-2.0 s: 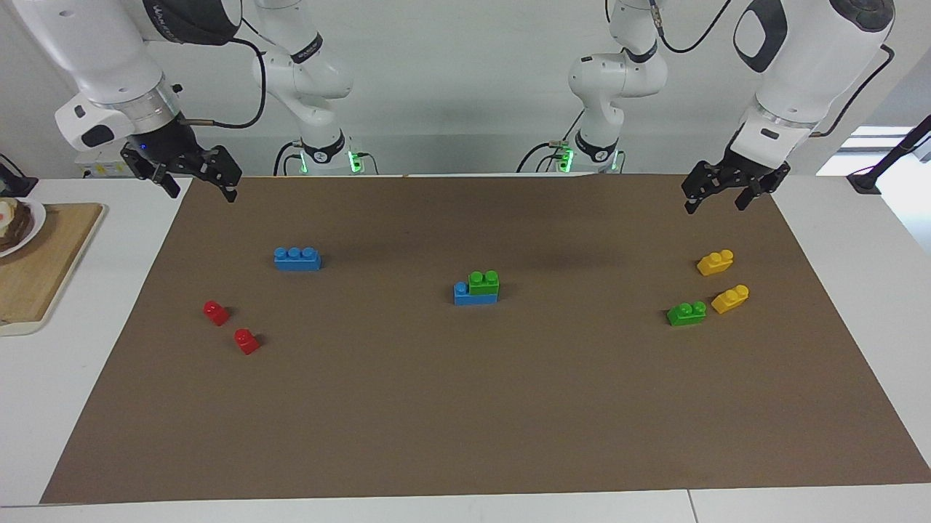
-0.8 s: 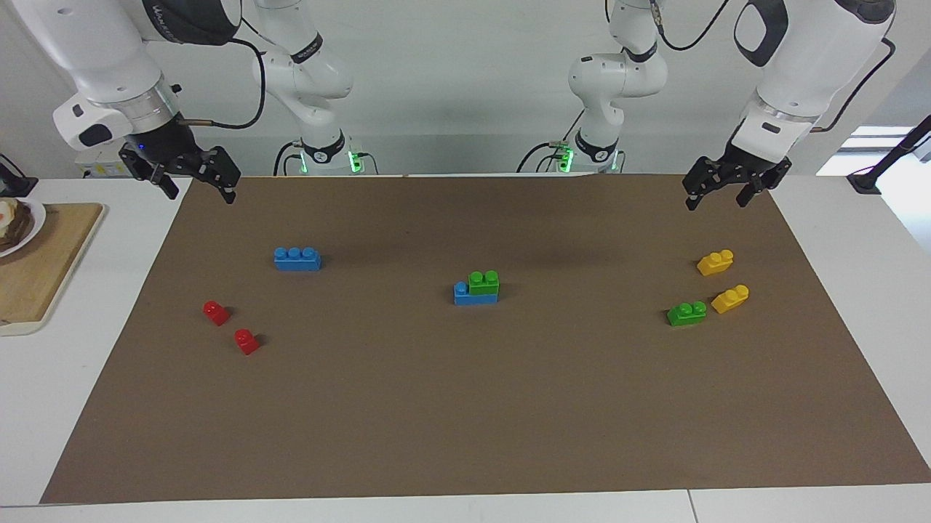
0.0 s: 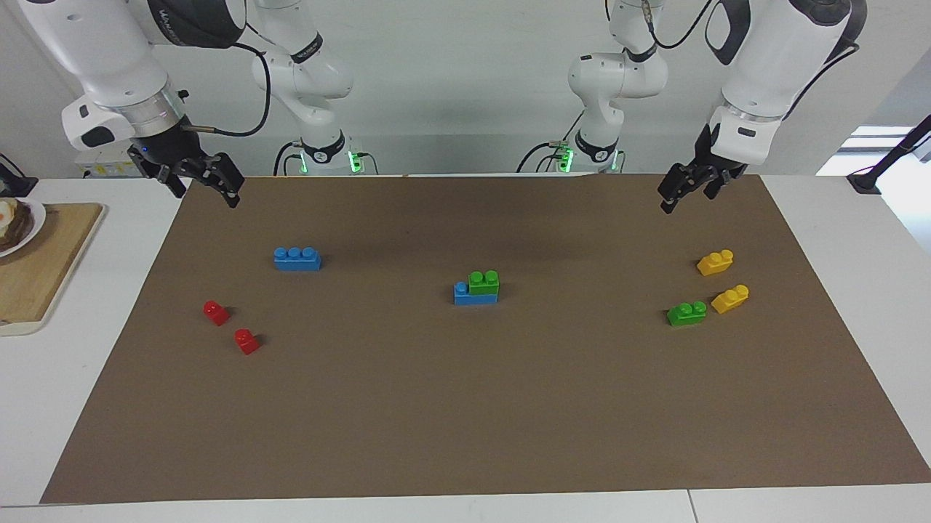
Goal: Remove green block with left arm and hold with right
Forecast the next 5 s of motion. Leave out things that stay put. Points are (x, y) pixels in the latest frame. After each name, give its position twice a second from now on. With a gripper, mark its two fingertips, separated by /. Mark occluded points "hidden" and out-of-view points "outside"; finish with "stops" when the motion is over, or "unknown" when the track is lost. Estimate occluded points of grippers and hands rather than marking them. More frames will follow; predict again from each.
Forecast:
robot's left gripper: (656, 215)/(688, 194) (631, 242)/(643, 209) (609, 271)/(609, 235) (567, 290)/(562, 252) (546, 302)/(538, 263) (512, 295)/(504, 258) (507, 297)/(499, 261) (499, 297)/(491, 262) (492, 294)/(483, 261) stops
robot's right gripper: (201, 191)/(243, 209) (272, 189)/(287, 223) (352, 212)/(359, 248) (404, 235)/(410, 271) (429, 249)/(434, 284) (436, 258)/(440, 291) (443, 276)/(447, 308) (452, 275)/(457, 307) (463, 279)/(469, 310) (462, 281)/(467, 312) (463, 289)/(466, 309)

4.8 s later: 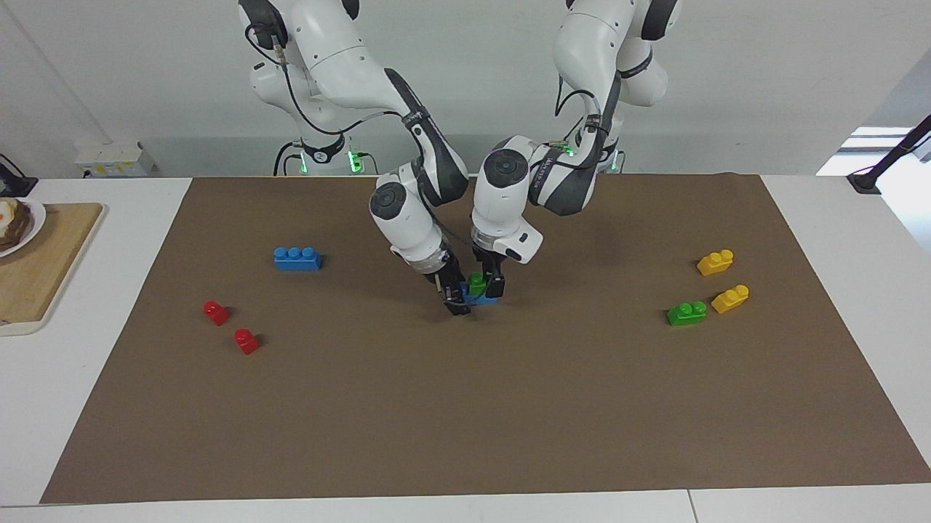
green block: (483, 283) (483, 283) (483, 284) (484, 279) (513, 257) (568, 238) (625, 237) (669, 243) (664, 253) stops
long blue block: (476, 293) (477, 295) (477, 296) (478, 296) (481, 296) (454, 303) (387, 306) (322, 303) (314, 298) (306, 298) (304, 298)
robot's left gripper: (490, 296)/(481, 263) (490, 296)/(481, 263) (488, 295)/(481, 268) (490, 292)/(486, 279) (515, 265)/(514, 251) (572, 249)/(576, 237) (634, 241)/(645, 233) (663, 248)/(676, 245) (655, 257)/(667, 256) (645, 257)/(674, 254) (653, 253)/(687, 249)
robot's right gripper: (462, 284)/(466, 312) (464, 294)/(465, 306) (466, 296)/(466, 308) (467, 295)/(468, 306) (468, 297)/(468, 309) (451, 304)/(452, 317) (359, 310)/(360, 324) (311, 301)/(311, 314) (310, 297)/(308, 310) (296, 297)/(294, 309) (297, 299)/(295, 311)

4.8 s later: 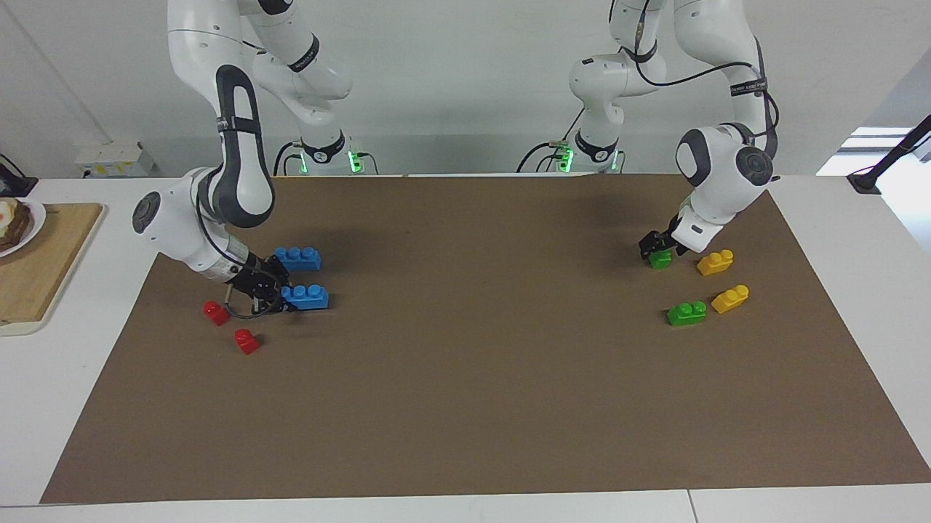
robot's left gripper: (648, 257)/(681, 253) (669, 243)/(706, 240) (692, 225)/(732, 222) (704, 223)/(746, 220) (686, 216)/(729, 214) (691, 214)/(733, 212) (691, 214)/(734, 212) (688, 206)/(734, 205) (682, 198)/(729, 198) (689, 199)/(736, 197) (690, 196)/(737, 194)
robot's right gripper: (296, 299)/(294, 311) (300, 298)/(298, 312) (299, 285)/(296, 319) (270, 272)/(269, 308) (228, 250)/(244, 277) (200, 218)/(237, 231) (187, 200)/(235, 204) (198, 197)/(248, 197) (192, 194)/(243, 195) (193, 194)/(245, 195) (184, 192)/(235, 194)

